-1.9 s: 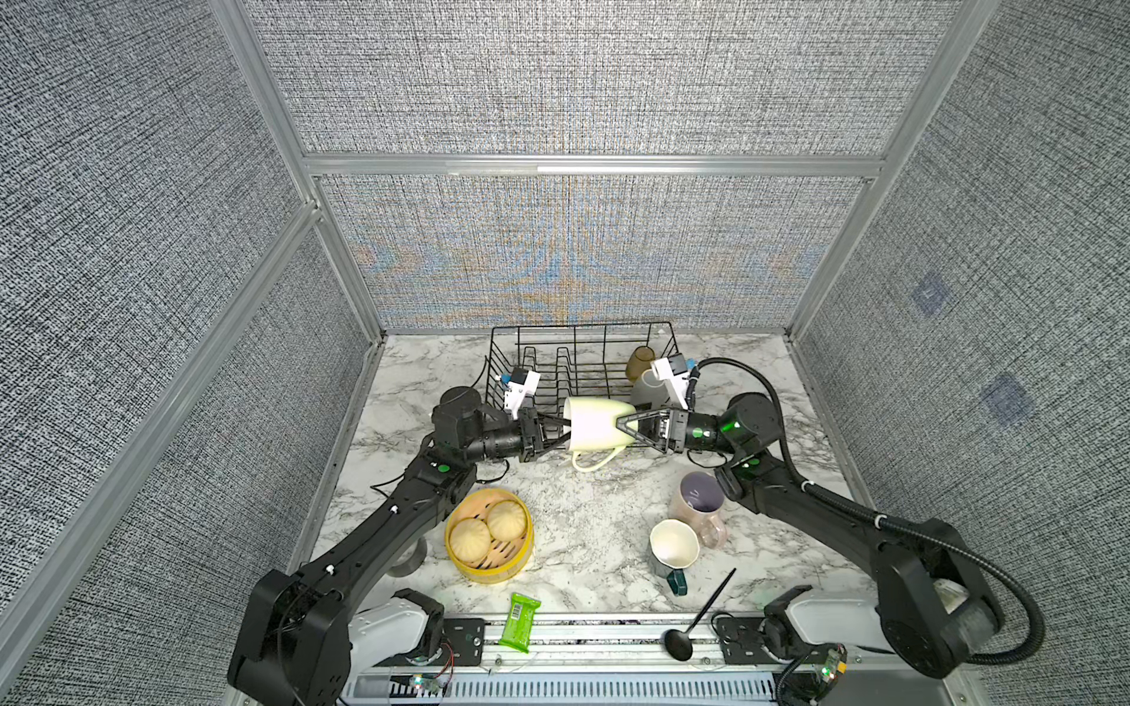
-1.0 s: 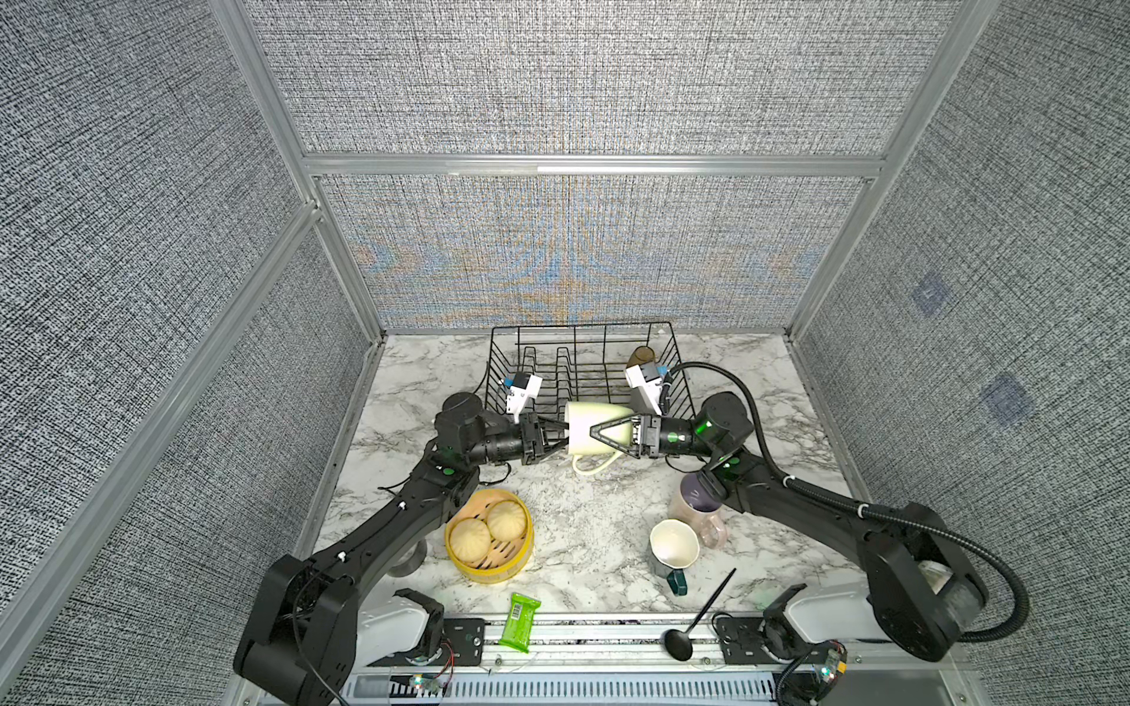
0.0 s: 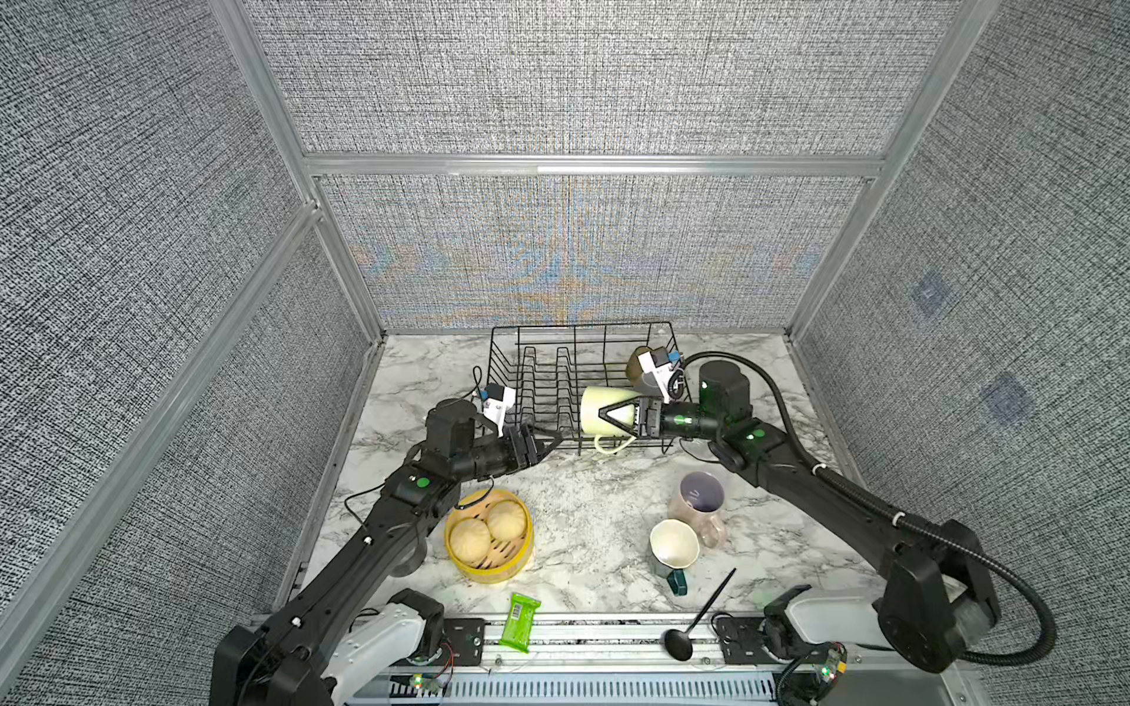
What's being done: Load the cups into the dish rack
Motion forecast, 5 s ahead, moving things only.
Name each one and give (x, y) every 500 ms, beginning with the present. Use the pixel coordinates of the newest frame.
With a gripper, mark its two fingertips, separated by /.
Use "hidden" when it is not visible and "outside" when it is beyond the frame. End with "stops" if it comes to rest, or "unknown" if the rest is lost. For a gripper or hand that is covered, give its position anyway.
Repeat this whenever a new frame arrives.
pale green mug: (609, 415) (624, 393) (628, 397) (636, 418) (648, 425) stops
robot's left gripper: (545, 445)/(561, 438) (508, 465)/(531, 459) (499, 472)/(522, 466) (499, 472)/(524, 466) (500, 473)/(525, 467) (501, 474)/(525, 467) (505, 472)/(529, 465) (508, 471)/(532, 464) (515, 468)/(538, 461) (562, 439)/(583, 437) (608, 427)/(628, 425)
robot's right gripper: (601, 411)/(613, 411) (614, 393)/(640, 382) (617, 405)/(639, 383) (625, 429)/(644, 403) (633, 438)/(652, 410) (637, 438)/(652, 409) (633, 440)/(647, 408) (627, 442)/(641, 410) (626, 439)/(646, 406) (646, 413)/(686, 388) (714, 390)/(763, 394)

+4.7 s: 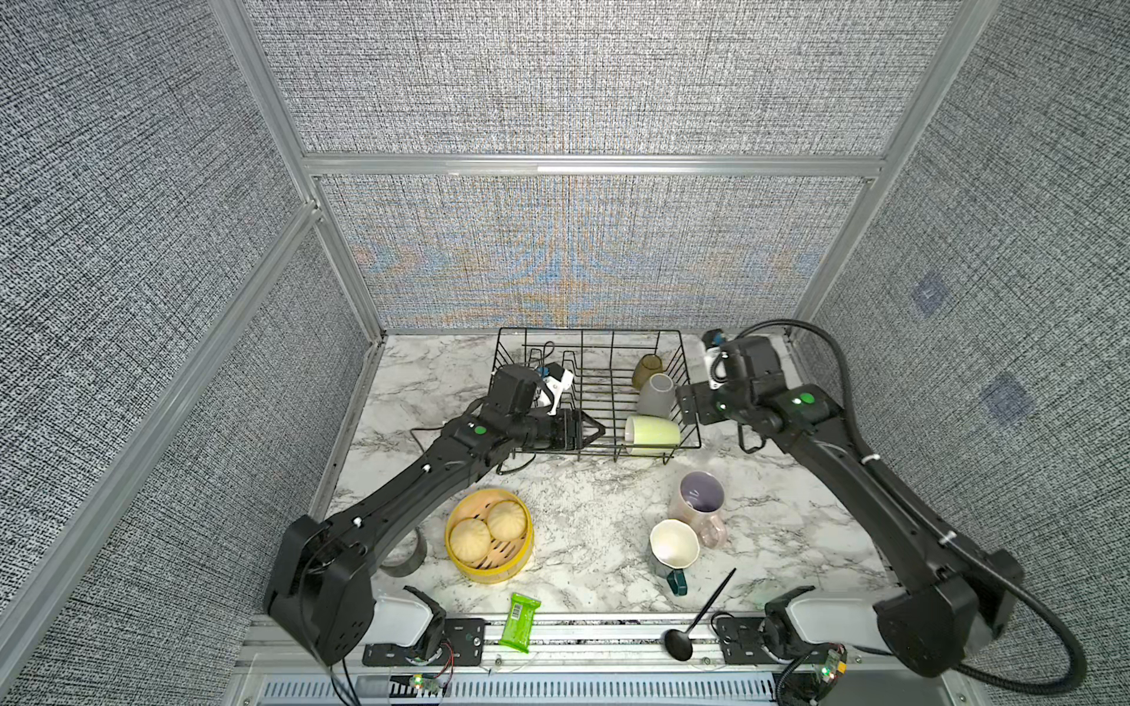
pale green mug: (653, 432) (653, 432) (653, 432) (654, 432) (651, 432) (638, 424) (633, 407) (638, 398) (638, 399) (631, 402) (622, 399)
robot's left gripper: (583, 433)/(603, 431) (615, 428)/(635, 425) (627, 429)/(646, 424) (645, 431)/(656, 427) (652, 429)/(654, 428) (639, 416)/(641, 416) (627, 403)/(628, 402) (630, 391)/(631, 390) (630, 392)/(630, 392) (624, 401)/(625, 401) (616, 398)/(617, 398)
robot's right gripper: (679, 399)/(727, 387) (720, 391)/(768, 397) (721, 397)/(767, 406) (721, 398)/(765, 407) (721, 399)/(764, 409) (717, 400)/(758, 410) (677, 395)/(690, 410) (661, 377)/(661, 403) (640, 377)/(639, 411) (624, 376)/(621, 412) (609, 372)/(606, 406)

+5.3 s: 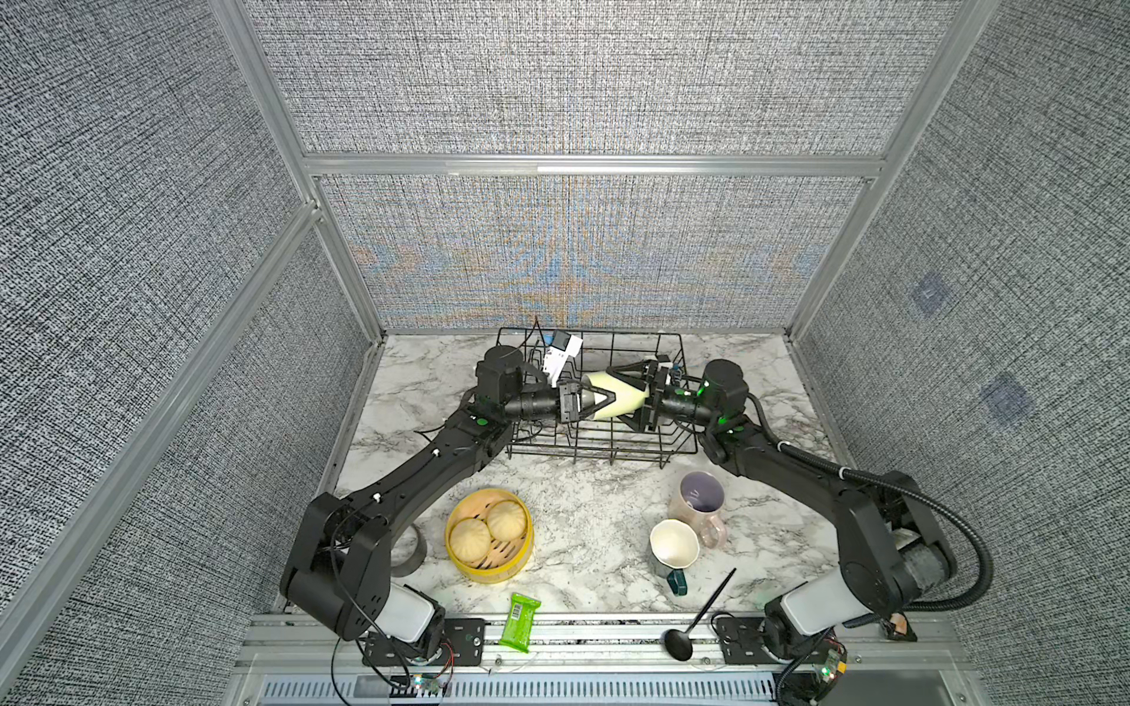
pale green mug: (616, 395) (609, 382) (606, 370) stops
robot's left gripper: (612, 397)/(614, 397) (587, 398)/(598, 398) (547, 429)/(572, 427) (510, 458)/(540, 455) (505, 469)/(535, 466) (507, 468)/(537, 465) (524, 472)/(551, 470) (568, 487)/(594, 494) (632, 500)/(659, 521) (646, 516)/(670, 542) (652, 532)/(655, 535)
robot's right gripper: (607, 372)/(604, 402) (604, 363)/(612, 380) (594, 357)/(621, 356) (584, 356)/(612, 344) (587, 364)/(613, 350) (588, 369)/(615, 358) (587, 356)/(624, 342) (625, 354)/(670, 343) (732, 391)/(783, 403) (741, 395)/(790, 412) (741, 397)/(788, 414)

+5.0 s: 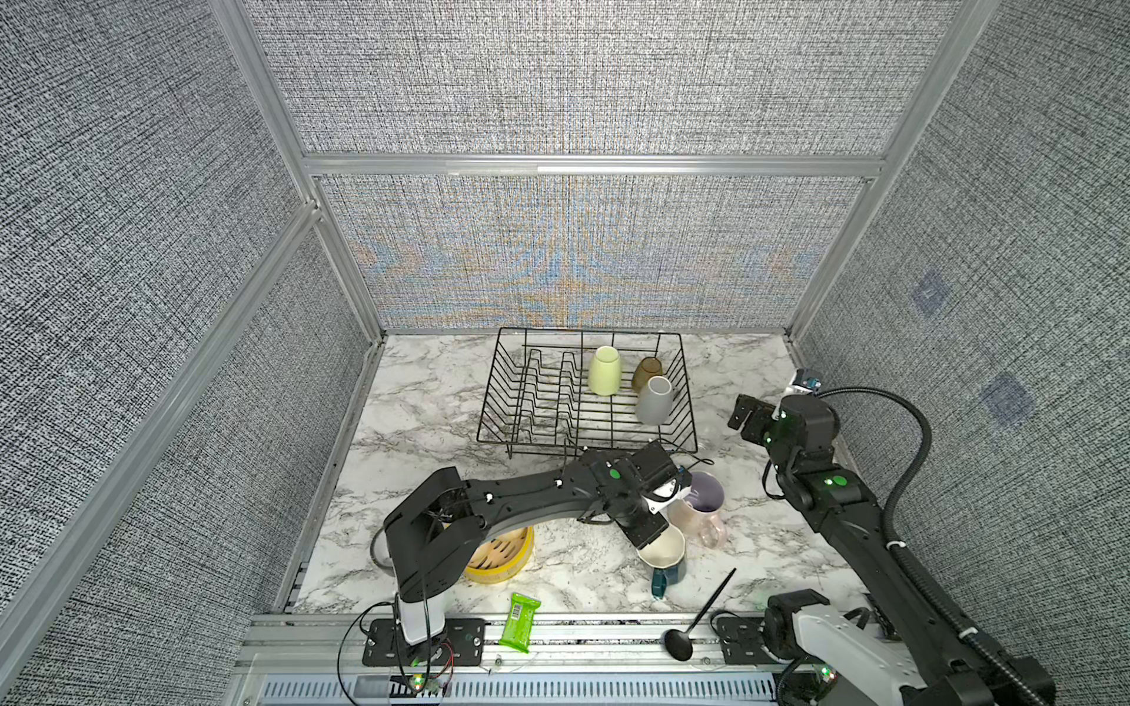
teal mug with white interior: (662, 556) (639, 549) (605, 495) (592, 460) (596, 459) (597, 460) (597, 454) (604, 425) (607, 397) stops
robot's left gripper: (652, 532)/(655, 535) (625, 526)/(627, 528) (581, 482)/(583, 483) (571, 459)/(572, 458) (577, 465)/(578, 464) (583, 466)/(584, 465) (584, 460)/(585, 458) (565, 450)/(576, 438) (522, 454)/(550, 443) (486, 471)/(521, 461) (485, 490)/(521, 479)
robot's right gripper: (741, 397)/(788, 414) (735, 395)/(782, 410) (689, 387)/(721, 392) (634, 477)/(644, 427) (612, 499)/(618, 441) (595, 483)/(602, 431) (595, 472)/(600, 432) (600, 443)/(610, 404) (604, 411)/(621, 382) (605, 404)/(622, 378) (608, 414)/(623, 389)

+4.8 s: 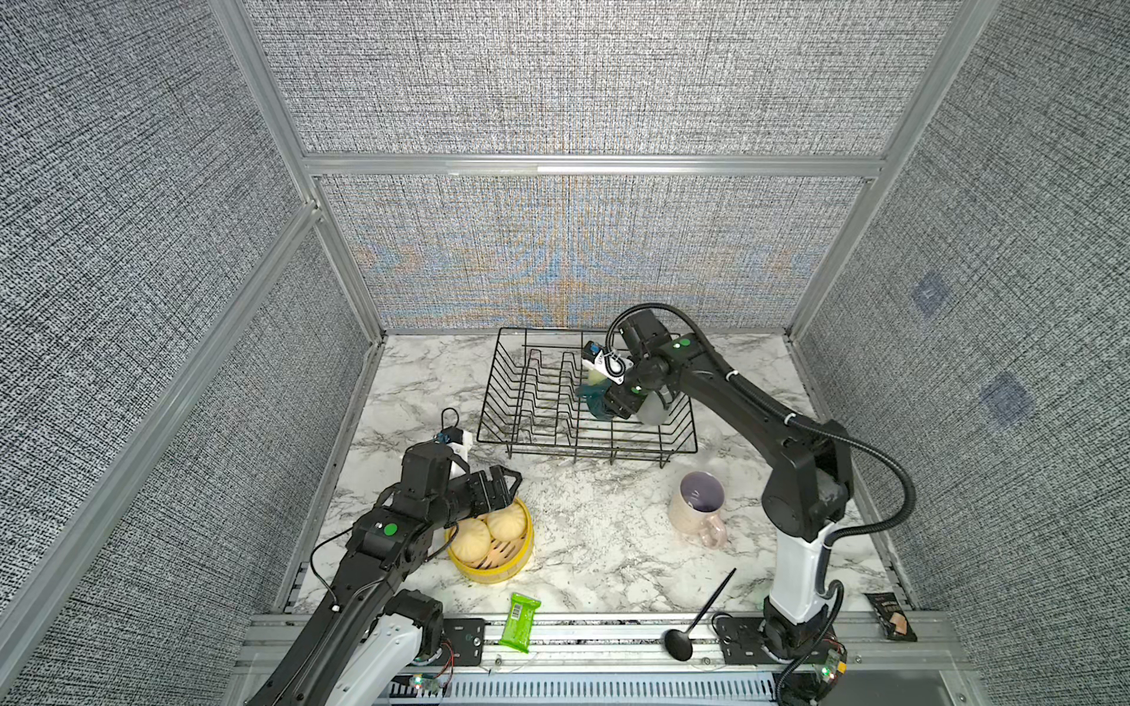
robot's right gripper: (605, 407)/(621, 382) (604, 413)/(617, 388) (599, 413)/(612, 389) (599, 409)/(614, 386) (598, 406)/(613, 383) (597, 406)/(613, 381) (596, 404)/(611, 378) (595, 406)/(613, 378) (597, 397)/(617, 366) (608, 385)/(641, 356) (703, 397)/(750, 403)

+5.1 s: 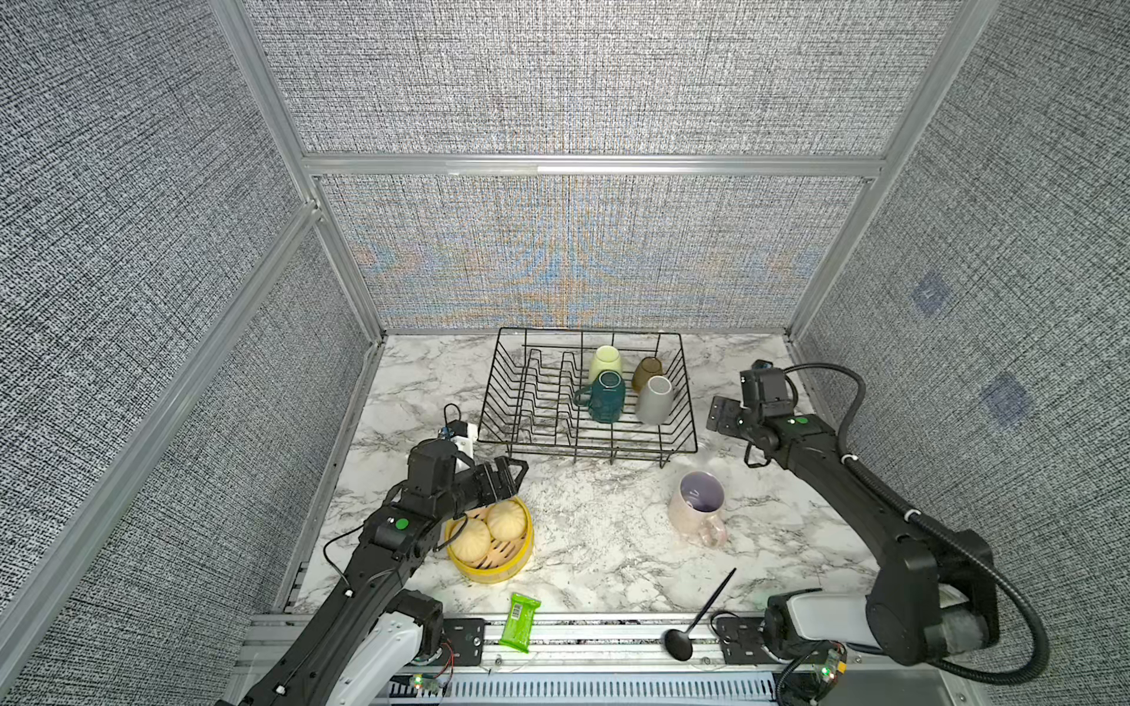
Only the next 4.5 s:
clear glass tumbler: (719, 459) (719, 459) (717, 449) (715, 413) (659, 405) (612, 433) (602, 456) (604, 455) (606, 449) (607, 445)
robot's left gripper: (494, 477)/(526, 466) (491, 479)/(524, 469) (491, 479)/(524, 469) (519, 452)/(542, 441) (562, 447)/(572, 437) (581, 438)/(582, 427) (603, 452)/(608, 447) stops
robot's right gripper: (713, 411)/(757, 421) (712, 439)/(731, 447) (725, 444)/(728, 446) (735, 413)/(738, 414) (667, 387)/(668, 387) (607, 433)/(608, 432) (605, 441)/(605, 439) (607, 435)/(608, 433) stops

